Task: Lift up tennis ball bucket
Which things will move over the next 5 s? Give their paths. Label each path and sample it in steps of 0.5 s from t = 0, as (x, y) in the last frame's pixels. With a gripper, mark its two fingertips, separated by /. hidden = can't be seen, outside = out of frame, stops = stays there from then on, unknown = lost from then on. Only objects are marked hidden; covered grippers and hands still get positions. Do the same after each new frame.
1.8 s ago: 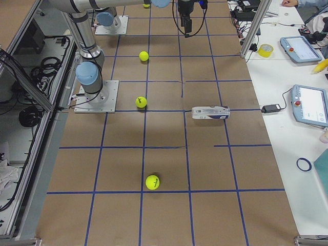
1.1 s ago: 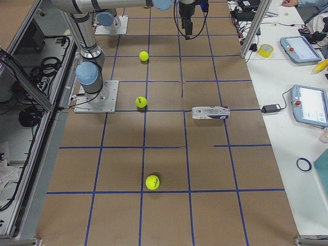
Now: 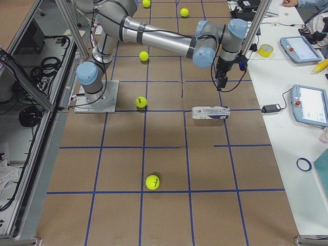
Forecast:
white tennis ball can: (211, 113) (211, 113) (211, 113) (211, 113) (211, 113) (211, 113) (212, 110) (213, 106) (210, 78) (202, 61) (192, 49)
robot's right gripper: (215, 73)/(217, 84) (220, 97)/(221, 109) (221, 104)/(222, 117) (221, 106)/(222, 119) (220, 106)/(222, 118) (221, 106)/(223, 119) (221, 107)/(223, 119) (224, 102)/(226, 111) (221, 73)/(225, 81) (208, 47)/(214, 53) (199, 39)/(203, 45)

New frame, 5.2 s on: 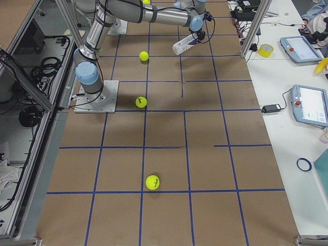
robot's left gripper: outside outside outside outside outside outside outside outside (181, 4)/(182, 3) (185, 16)/(186, 15) (186, 27)/(185, 26)
robot's right gripper: (195, 38)/(200, 43) (188, 37)/(195, 39) (184, 34)/(192, 33) (181, 39)/(189, 38) (178, 41)/(188, 39) (177, 39)/(188, 38) (177, 31)/(189, 30) (178, 22)/(191, 24) (179, 23)/(191, 28) (179, 20)/(187, 29) (178, 24)/(183, 34)

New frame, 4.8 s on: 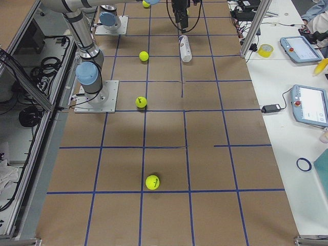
white tennis ball can: (185, 49) (185, 49) (185, 49) (187, 47) (193, 38) (197, 27) (198, 24) (196, 27) (193, 30) stops
robot's left gripper: (186, 23)/(186, 22) (185, 33)/(185, 31) (184, 38)/(184, 37) (185, 39)/(186, 38) (194, 30)/(194, 30) (201, 14)/(201, 14) (200, 13)/(200, 13) (195, 19)/(195, 20) (194, 23)/(193, 23) (194, 23)/(193, 25) (194, 16)/(192, 21)
robot's right gripper: (179, 23)/(185, 32) (177, 24)/(181, 34) (177, 24)/(180, 34) stops

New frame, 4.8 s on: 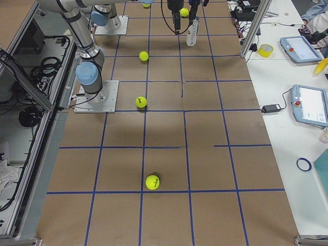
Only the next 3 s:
robot's left gripper: (194, 20)/(192, 24) (192, 5)/(189, 12) outside outside outside stops

